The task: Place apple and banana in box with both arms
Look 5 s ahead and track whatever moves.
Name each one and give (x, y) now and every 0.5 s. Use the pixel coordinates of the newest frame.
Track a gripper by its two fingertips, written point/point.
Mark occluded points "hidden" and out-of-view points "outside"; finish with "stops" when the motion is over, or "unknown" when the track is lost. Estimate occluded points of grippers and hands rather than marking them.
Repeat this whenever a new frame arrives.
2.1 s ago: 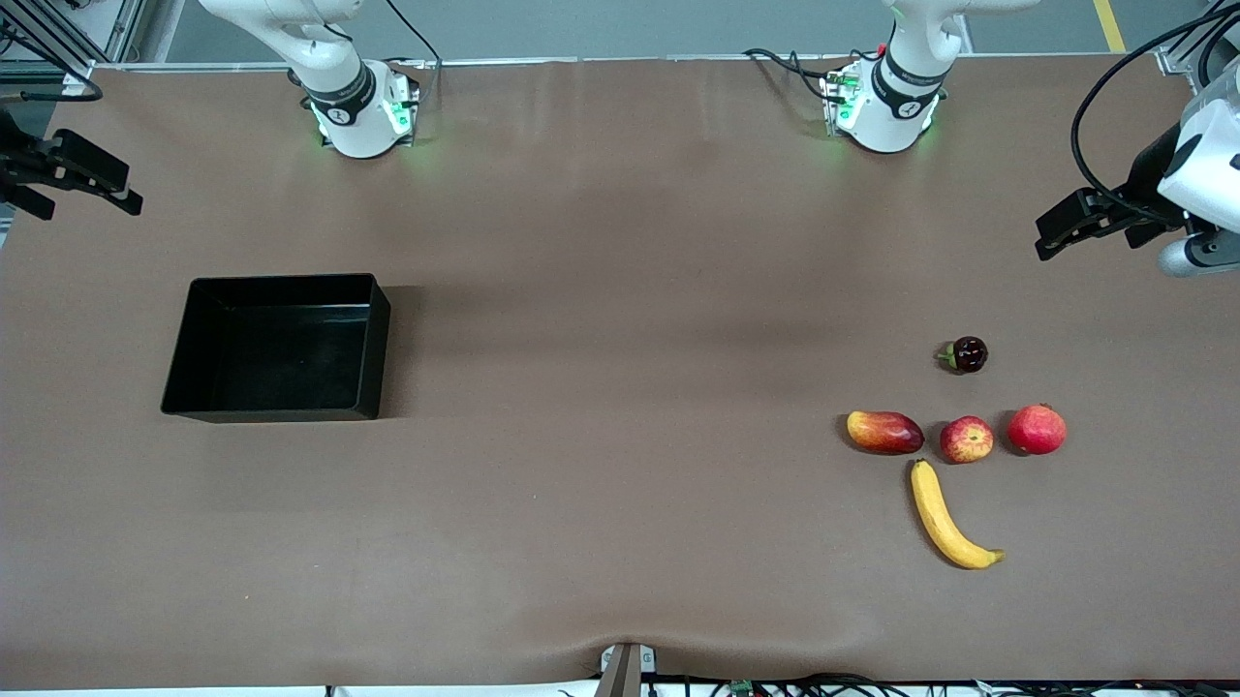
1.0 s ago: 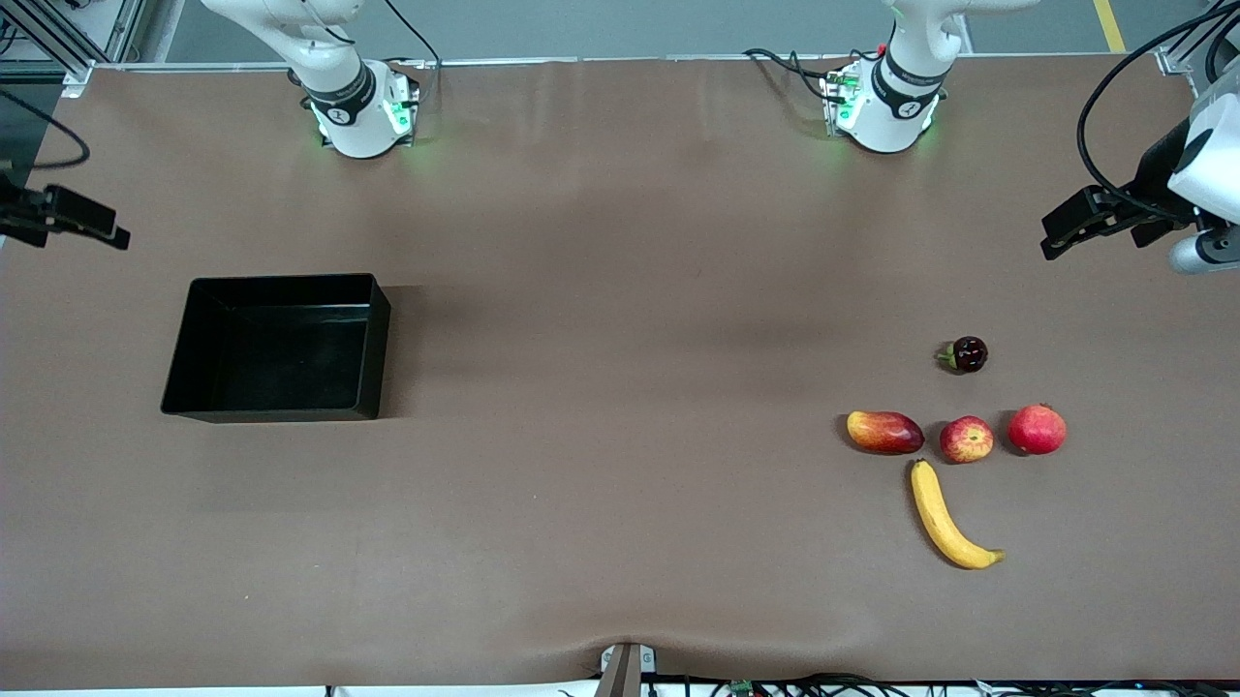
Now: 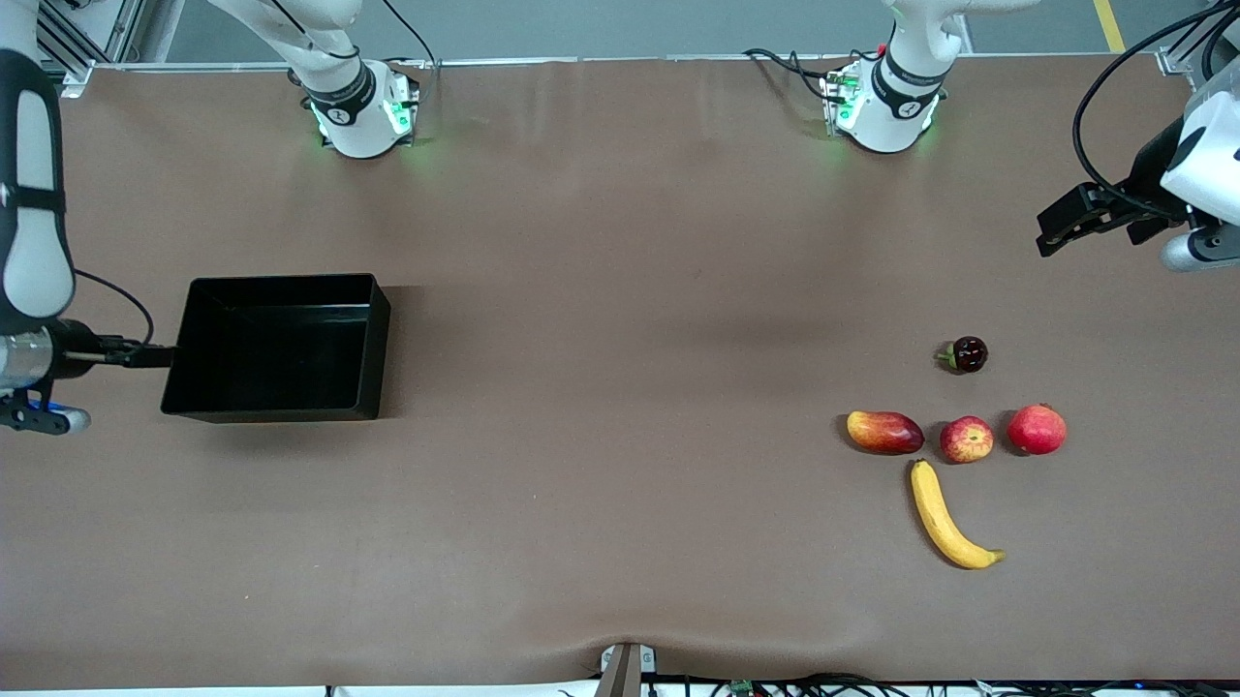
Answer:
black box: (277, 348) (277, 348) (279, 348) (287, 351) (339, 353) (448, 349) (558, 345) (647, 330) (660, 329) stops
robot's right gripper: (119, 343)/(175, 354) (134, 367)/(185, 374) (161, 367)/(195, 372) (178, 367)/(181, 368) (209, 362)/(212, 362) (308, 364)/(311, 364) (445, 363)/(449, 363) (547, 347)/(550, 346) (534, 351)/(563, 352) (417, 365)/(474, 372) (253, 344)/(314, 360)

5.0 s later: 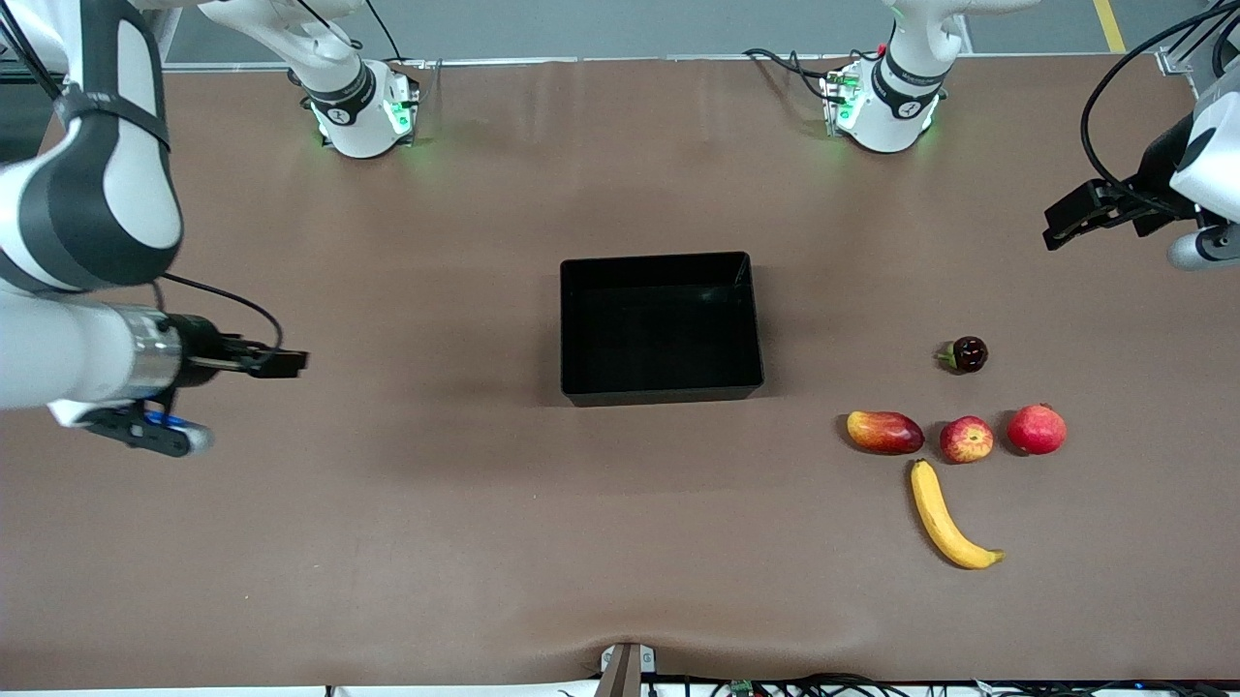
red-yellow apple: (967, 440) (967, 440) (967, 440) (967, 440) (970, 439) (976, 437) (982, 436) (932, 381) (821, 339) hidden hidden
robot's left gripper: (1050, 244)/(1132, 231) (1039, 313)/(1112, 299) (1005, 385)/(1065, 371) (967, 445)/(1021, 431) (952, 458)/(1000, 445) (948, 455)/(995, 441) (962, 448)/(1000, 439) (919, 392)/(962, 385) (775, 344)/(816, 334) (691, 327)/(728, 316) (685, 334)/(720, 322)
robot's right gripper: (237, 342)/(300, 359) (100, 274)/(172, 293) (5, 197)/(91, 217) (11, 221)/(97, 234) (9, 226)/(96, 235) outside/(75, 222) outside/(71, 218) outside/(74, 216) outside/(76, 216) stops

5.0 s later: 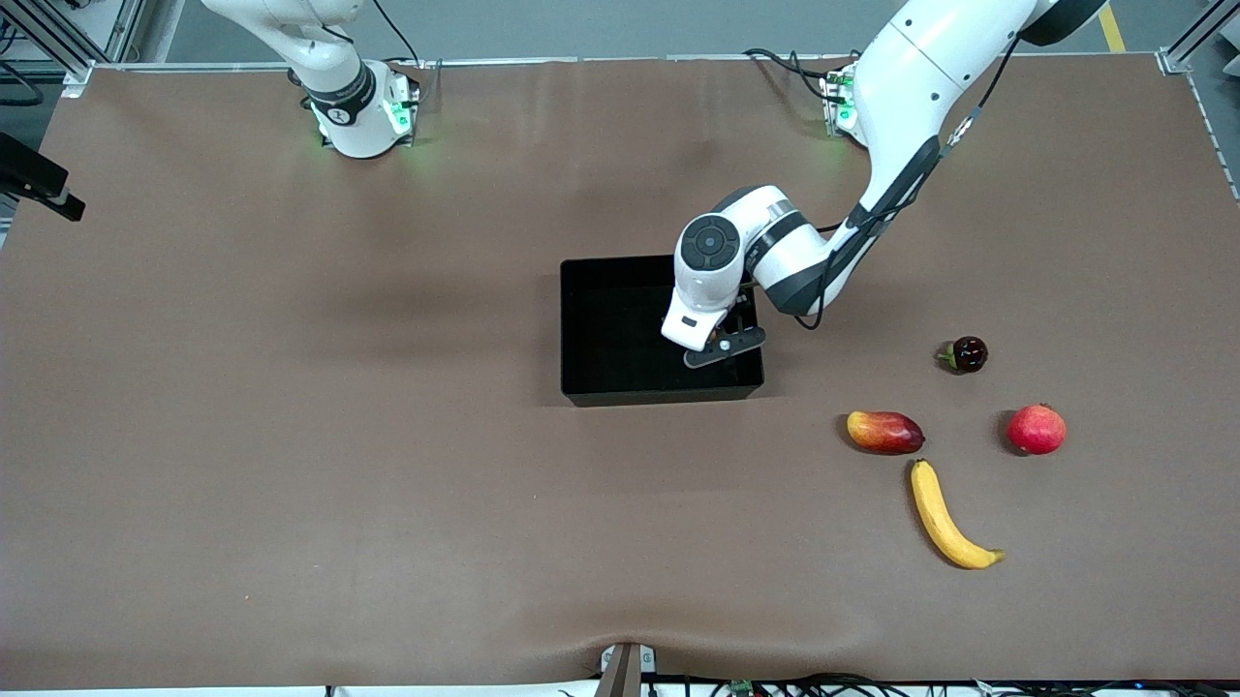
robot's left gripper: (685, 335)/(720, 323) (683, 329)/(717, 318) (680, 323)/(715, 311) (681, 328)/(729, 310) (748, 351)/(805, 327) (945, 469)/(992, 437) (937, 524)/(974, 502) (936, 533)/(963, 519) (936, 535)/(964, 520) (932, 532)/(957, 520) (957, 536)/(976, 527)

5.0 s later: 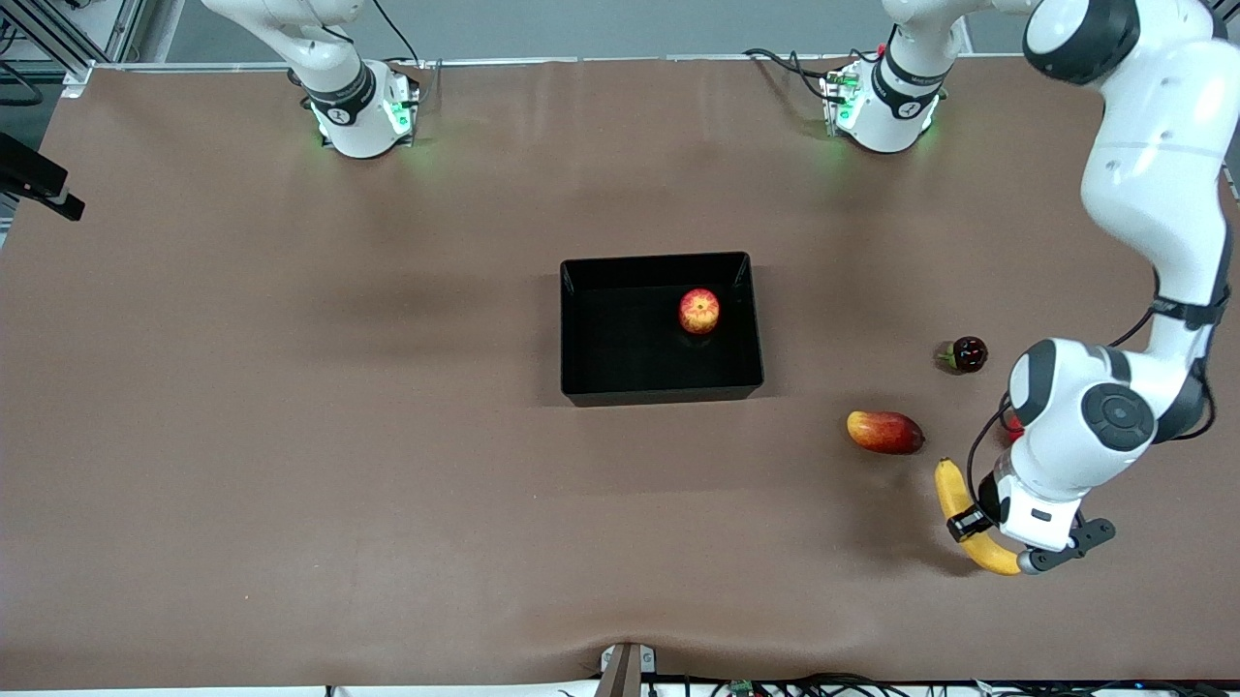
yellow banana: (973, 523) (944, 461) (746, 355) (657, 311) (640, 328) (632, 335) stops
robot's left gripper: (957, 537)/(975, 528) (921, 474)/(943, 465) (726, 373)/(747, 363) (626, 318)/(645, 309) (613, 339)/(631, 332) (603, 346)/(629, 335) (610, 385)/(657, 362) (801, 414)/(860, 389) (997, 362)/(1069, 345) (1040, 301)/(1123, 284) (1065, 245)/(1149, 229)

